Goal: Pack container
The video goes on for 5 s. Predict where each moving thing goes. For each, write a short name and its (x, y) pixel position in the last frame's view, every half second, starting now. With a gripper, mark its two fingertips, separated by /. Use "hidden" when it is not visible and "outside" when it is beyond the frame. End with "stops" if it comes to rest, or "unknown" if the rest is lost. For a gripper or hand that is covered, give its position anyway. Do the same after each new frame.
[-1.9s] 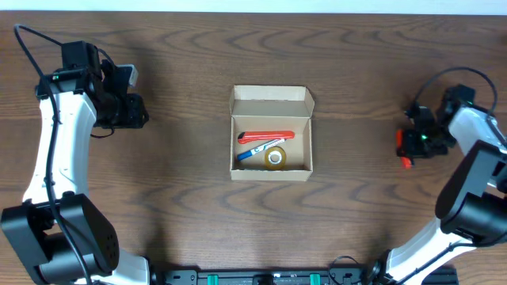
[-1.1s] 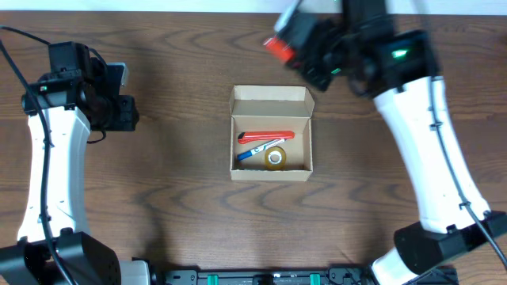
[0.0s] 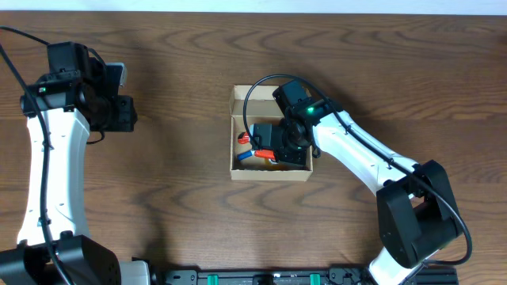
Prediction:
robot's left gripper: (118, 117)/(135, 117) (118, 117)/(135, 118) (117, 118)/(136, 118) (109, 116)/(148, 118) (135, 109)/(146, 110) (181, 95)/(182, 95) (195, 104)/(195, 104) (200, 104)/(200, 104) (201, 88)/(201, 88) (211, 97)/(211, 97) (223, 93)/(223, 93)
robot's right gripper: (278, 156)/(278, 154) (276, 158)/(277, 147) (276, 153)/(277, 139) (269, 62)/(278, 50) (409, 38)/(409, 38) (370, 75)/(370, 75) (351, 98)/(351, 98) (333, 107)/(333, 107) (316, 109)/(316, 109) (316, 108)/(316, 108) (314, 101)/(314, 101)

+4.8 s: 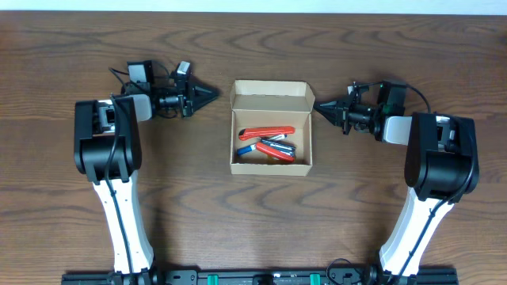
cardboard box with lid: (272, 127) (271, 127) (270, 127) (270, 127) (270, 127) (270, 125) (269, 122) (266, 115) (265, 113) (264, 119) (264, 128)
robot's left gripper: (218, 95)/(218, 94) (225, 88)/(225, 87) (225, 88)/(225, 88) (225, 92)/(225, 91) (226, 100)/(226, 100) (226, 104)/(226, 104) (229, 103)/(229, 102) (236, 93)/(236, 93) (236, 88)/(236, 88) (242, 90)/(242, 90) (241, 91)/(241, 90)
robot's right gripper: (316, 106)/(316, 106) (307, 100)/(307, 100) (311, 103)/(311, 103) (310, 109)/(310, 109) (303, 109)/(303, 109) (299, 103)/(299, 103) (296, 99)/(296, 99) (294, 88)/(294, 88) (294, 88)/(294, 88) (304, 97)/(304, 97) (310, 99)/(310, 99)

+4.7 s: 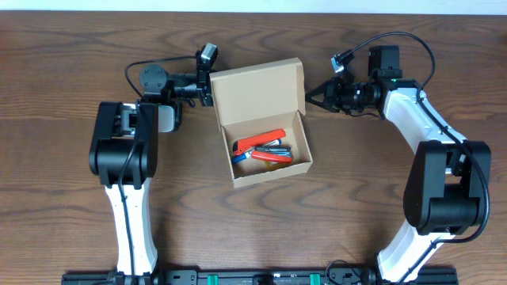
cardboard box with lid: (263, 122) (265, 134) (268, 148) stops
robot's left gripper: (242, 87)/(242, 86) (240, 99)/(240, 98) (238, 103)/(238, 103) (221, 98)/(220, 111) outside/(129, 23) outside (85, 63)/(134, 64) (110, 67)/(159, 75) stops
robot's right gripper: (306, 98)/(306, 98) (322, 97)/(322, 97) (330, 93)/(330, 93) (315, 76)/(319, 75) (295, 82)/(309, 67) (301, 79)/(316, 64) (276, 113)/(281, 107) (267, 133)/(267, 133) (281, 150)/(281, 150) (282, 153)/(282, 153) (278, 131)/(281, 130)

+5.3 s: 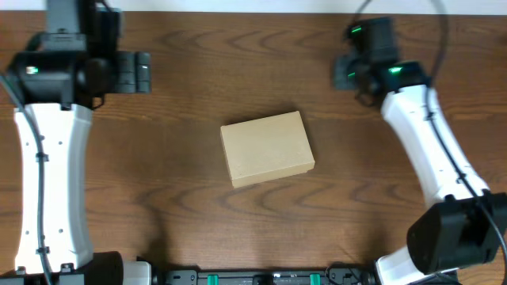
robot's left gripper: (94, 68)/(144, 71) (80, 74)/(127, 74) (105, 152)/(148, 149) (116, 109)/(159, 119) (109, 117)/(154, 128) (93, 129)/(140, 134) (107, 160)/(150, 165) (110, 170)/(153, 175) stops
robot's right gripper: (337, 71)/(343, 71) (409, 78)/(417, 79) (394, 148)/(409, 149) (385, 154)/(405, 155) (382, 160)/(401, 160) (368, 161)/(411, 160) (369, 161)/(413, 160) (371, 149)/(415, 147) (362, 138)/(412, 127) (356, 148)/(403, 141) (351, 161)/(394, 156)

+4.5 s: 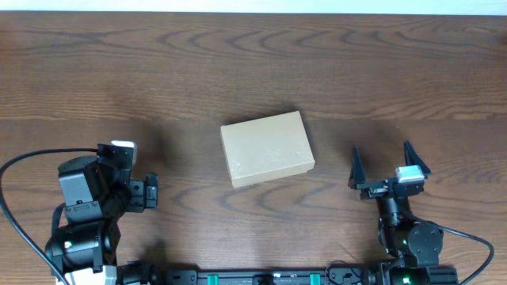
robot's left gripper: (110, 170)/(153, 175) (110, 170)/(153, 175) (110, 170)/(153, 175) (110, 170)/(153, 175) (111, 163)/(154, 169) (125, 128)/(172, 141) (124, 143)/(170, 151) (112, 157)/(157, 157) (113, 161)/(157, 161) stops
robot's right gripper: (356, 149)/(403, 142) (351, 162)/(393, 157) stops

